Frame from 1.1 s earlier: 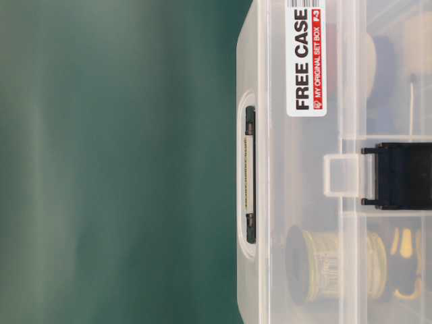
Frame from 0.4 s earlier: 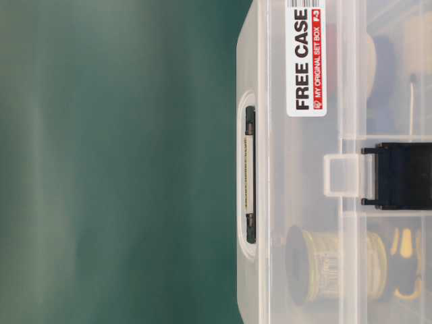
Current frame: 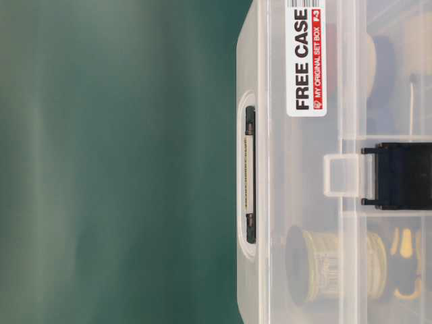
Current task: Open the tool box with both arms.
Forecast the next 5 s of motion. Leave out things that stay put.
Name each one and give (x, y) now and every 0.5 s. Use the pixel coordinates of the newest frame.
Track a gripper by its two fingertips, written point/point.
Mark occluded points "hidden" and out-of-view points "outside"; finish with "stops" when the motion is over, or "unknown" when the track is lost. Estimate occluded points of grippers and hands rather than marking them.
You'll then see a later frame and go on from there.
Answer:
translucent plastic toolbox lid: (294, 165) (294, 165) (294, 165) (284, 165) (247, 164) (226, 165) (214, 168) (212, 170) (209, 173) (212, 173) (217, 174)
left gripper: outside outside outside outside outside outside outside outside outside (174, 316)/(185, 315) (189, 306)/(200, 306)
right gripper: outside outside outside outside outside outside (177, 8)/(185, 6) (175, 15)/(185, 15) (173, 22)/(184, 24) (170, 30)/(181, 31) (185, 40)/(194, 40)

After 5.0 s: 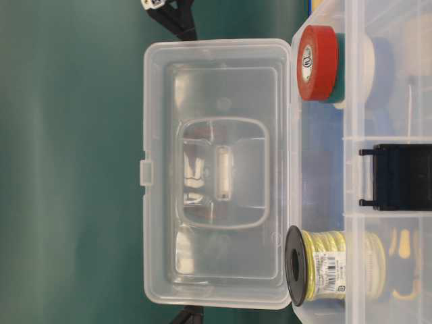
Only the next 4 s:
translucent plastic toolbox lid: (217, 174) (224, 174) (230, 174) (235, 174) stops
right gripper: (185, 40)/(194, 40) (191, 29)/(199, 28) (197, 18)/(204, 16) (202, 11)/(209, 8) (217, 11)/(224, 8) (234, 5)/(240, 2) outside outside outside

